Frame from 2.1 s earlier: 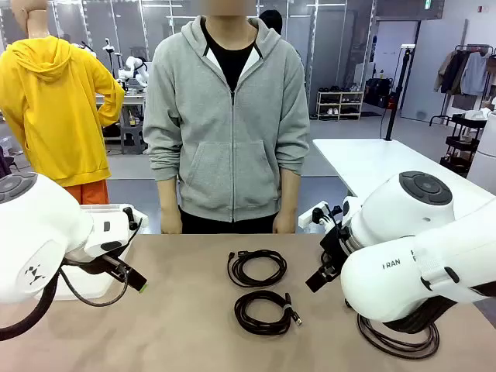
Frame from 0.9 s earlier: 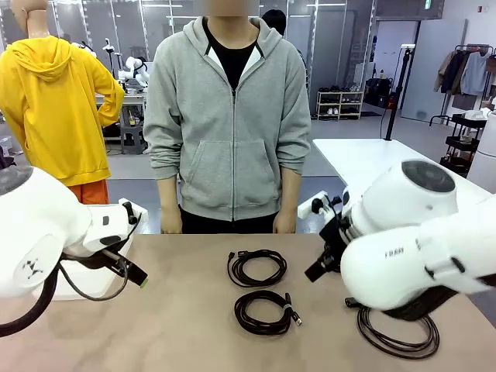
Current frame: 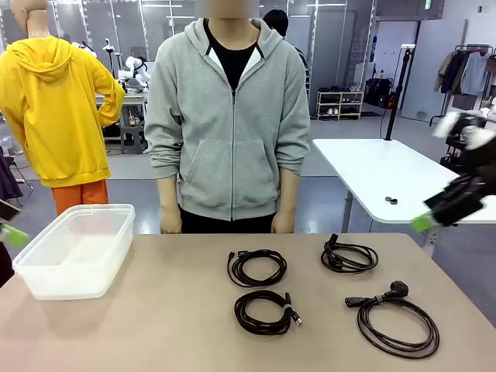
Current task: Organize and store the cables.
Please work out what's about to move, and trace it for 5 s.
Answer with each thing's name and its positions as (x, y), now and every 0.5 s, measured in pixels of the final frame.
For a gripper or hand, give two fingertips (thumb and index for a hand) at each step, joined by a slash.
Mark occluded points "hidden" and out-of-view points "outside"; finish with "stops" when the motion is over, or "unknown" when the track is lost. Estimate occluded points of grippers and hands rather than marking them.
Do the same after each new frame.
black power cord with angled connector: (349, 256) (349, 256) (349, 256) (340, 247) (326, 232) (312, 217) (279, 191) (263, 170) (292, 165) (316, 158) (327, 152)
hand on the left: (178, 236)/(172, 243) (177, 234)/(170, 239) (180, 235)/(173, 241) (188, 235)/(182, 242) (199, 233)/(193, 241) (209, 231)/(203, 240) (243, 188)/(245, 201) (285, 148)/(293, 163) (314, 156)/(319, 165) (337, 155)/(339, 162) (348, 145)/(349, 153)
hand on the right: (273, 234)/(278, 241) (270, 232)/(276, 239) (272, 233)/(277, 240) (278, 225)/(285, 232) (287, 211)/(296, 217) (296, 196)/(308, 203) (277, 168)/(288, 174) (268, 146)/(278, 152) (303, 149)/(312, 157) (329, 146)/(338, 155) (337, 138)/(347, 147)
robot's left gripper: (20, 241)/(15, 215) outside stops
robot's right gripper: (429, 207)/(417, 225) outside outside outside outside outside outside outside (427, 247)/(441, 278) (390, 269)/(404, 298) (375, 279)/(388, 306)

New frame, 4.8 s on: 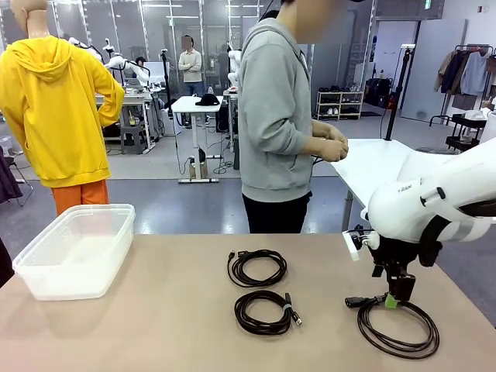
black power cord with straight connector: (396, 323) (396, 323) (396, 323) (397, 324) (395, 312) (408, 283) (408, 280) (347, 280) (249, 278) (195, 294) (184, 311)
black power cord with angled connector: (324, 153) (331, 152) (344, 150) (354, 152) (364, 160) (370, 157) (366, 152) (363, 149) (363, 147) hidden hidden
hand on the left: (345, 146)/(346, 154) (353, 144)/(353, 152) (375, 174)/(374, 181) (391, 193)/(393, 199) (384, 149)/(392, 159) (380, 135)/(390, 141) (371, 129)/(380, 133) (367, 129)/(375, 133) (367, 133)/(373, 138) outside outside
hand on the right: (336, 139)/(346, 148) (339, 136)/(350, 145) (346, 135)/(356, 141) outside (366, 141)/(373, 143) (368, 132)/(378, 136) (360, 128)/(371, 130) outside outside outside outside
robot's right gripper: (378, 277)/(390, 305) (374, 283)/(387, 310) (377, 301)/(381, 311) (380, 305)/(380, 306) (379, 289)/(382, 295) (395, 246)/(398, 251) (395, 248)/(397, 254) (350, 241)/(353, 246) (242, 240)/(243, 244) (186, 263)/(186, 267) (176, 293)/(175, 297)

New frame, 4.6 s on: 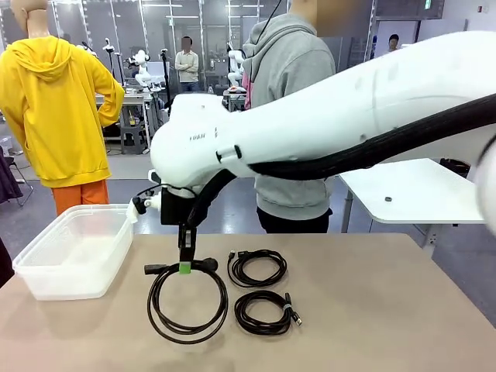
black power cord with straight connector: (187, 298) (183, 314) (179, 330) (175, 331) (172, 331) stops
hand on the left: outside outside outside outside outside outside outside (374, 114)/(379, 119) (373, 117)/(379, 121) (373, 120)/(379, 125) (372, 124)/(379, 129)
robot's left gripper: outside outside outside outside outside (17, 238)/(7, 204) (68, 268)/(61, 232) (100, 279)/(94, 246) (120, 291)/(113, 260) (122, 291)/(114, 260) (130, 295)/(122, 265)
robot's right gripper: (184, 267)/(183, 272) (176, 296)/(175, 300) (178, 283)/(174, 302) (177, 281)/(172, 297) (186, 236)/(180, 255) (259, 191)/(251, 208) (374, 196)/(367, 213) (474, 237)/(479, 256) outside stops

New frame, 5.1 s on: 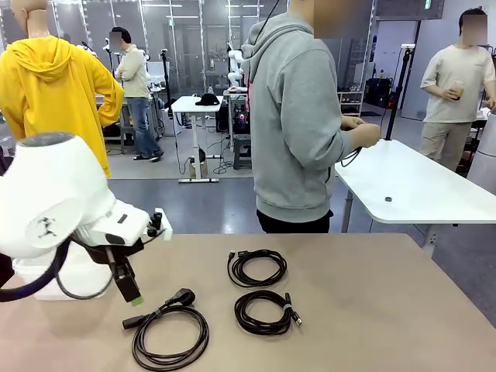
black power cord with straight connector: (169, 332) (169, 332) (169, 332) (169, 331) (167, 329) (157, 318) (146, 307) (129, 291) (84, 254) (51, 226) (69, 231)
black power cord with angled connector: (351, 146) (349, 146) (348, 146) (348, 150) (346, 157) (335, 172) (324, 188) (323, 211) (362, 266) (393, 311) (393, 312)
hand on the left: (372, 125)/(379, 129) (370, 129)/(378, 134) (368, 133)/(378, 139) (364, 139)/(369, 147) (357, 148)/(357, 159) (337, 168)/(335, 179) (317, 188)/(314, 199) (308, 213)/(304, 223) (339, 254)/(342, 261) (363, 286)/(368, 291) (331, 245)/(328, 252)
hand on the right: (357, 122)/(367, 126) (356, 124)/(364, 128) (354, 126)/(362, 130) (347, 141)/(354, 148) (340, 158)/(346, 167) (338, 171)/(343, 181) (335, 185)/(340, 196) (336, 195)/(340, 206) (349, 191)/(350, 200) (360, 189)/(360, 196) (355, 200)/(356, 207)
robot's left gripper: (135, 299)/(126, 269) (158, 318)/(146, 290) (164, 323)/(152, 296) (164, 320)/(155, 300) (160, 316)/(157, 310) (153, 300)/(152, 294) (136, 268)/(136, 262) (136, 270)/(135, 264) (68, 221)/(69, 216) (48, 206)/(49, 201) (65, 215)/(65, 211)

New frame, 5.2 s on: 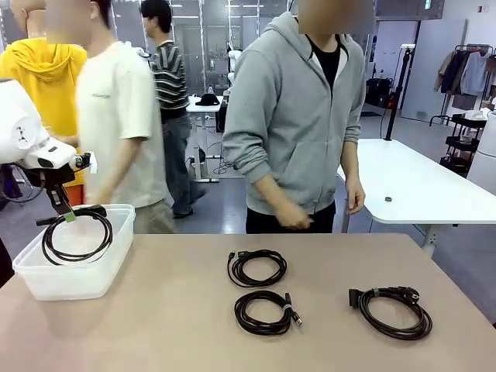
black power cord with straight connector: (76, 234) (78, 244) (78, 245) (78, 260) (80, 263) stops
thin black coiled cable: (257, 267) (257, 267) (257, 267) (257, 267) (267, 263) (287, 246) (300, 229) (329, 187) (344, 163) (342, 162) (341, 159)
hand on the left: (310, 220)/(306, 227) (233, 236)/(227, 243) (251, 231)/(245, 238) (251, 235)/(246, 245) (257, 253)/(243, 262) (276, 238)/(267, 250) (287, 225)/(283, 239) (317, 185)/(318, 197) (335, 162)/(337, 175) (335, 160)/(337, 176) (333, 158)/(336, 169)
hand on the right: (351, 206)/(352, 213) (325, 212)/(326, 221) (323, 212)/(325, 220) (326, 215)/(329, 222) (327, 211)/(327, 219) (335, 211)/(334, 218) (342, 207)/(339, 215) (341, 179)/(344, 189) (341, 159)/(351, 167) (342, 153)/(355, 157) (344, 150)/(358, 156)
robot's left gripper: (71, 220)/(70, 216) (75, 230)/(74, 226) (74, 230)/(74, 226) (77, 242)/(74, 230) (77, 241)/(73, 223) (73, 245)/(69, 227) (74, 245)/(71, 226) (74, 245)/(71, 226) (75, 242)/(71, 223) (72, 220)/(62, 200) (42, 245)/(40, 212)

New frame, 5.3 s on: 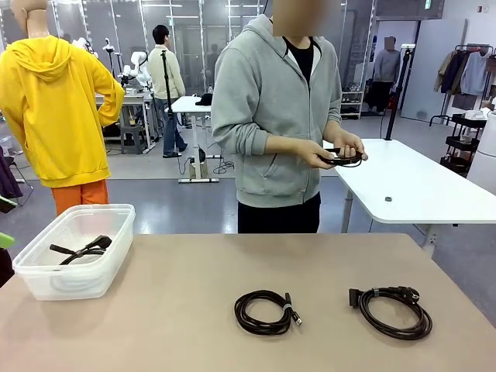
black power cord with angled connector: (393, 312) (393, 312) (393, 312) (393, 312) (393, 312) (393, 312) (393, 312) (389, 309) (384, 299) (384, 289) (386, 281)
thin black coiled cable: (340, 157) (344, 155) (346, 153) (346, 152) (348, 154) (351, 155) (356, 153) (353, 160) (355, 159) stops
hand on the left: (332, 157)/(333, 166) (336, 157)/(347, 163) (341, 154)/(352, 160) (344, 155)/(351, 159) (344, 159)/(347, 163) (347, 158)/(346, 164) (350, 150)/(347, 159) (349, 156)/(346, 167) (352, 151)/(348, 164) (353, 151)/(348, 162) (353, 155)/(346, 163)
hand on the right: (346, 149)/(363, 157) (347, 147)/(365, 154) (347, 146)/(365, 152) (345, 146)/(363, 150) (348, 147)/(366, 153) (353, 147)/(370, 153) (353, 143)/(370, 148) (350, 150)/(365, 158) stops
robot's right gripper: outside outside (465, 248)/(484, 282) (403, 251)/(415, 278) (387, 262)/(395, 287) (377, 273)/(381, 297) (374, 290)/(376, 303) (374, 291)/(375, 294) (374, 286)/(375, 290) (380, 252)/(381, 257) (380, 256)/(381, 260)

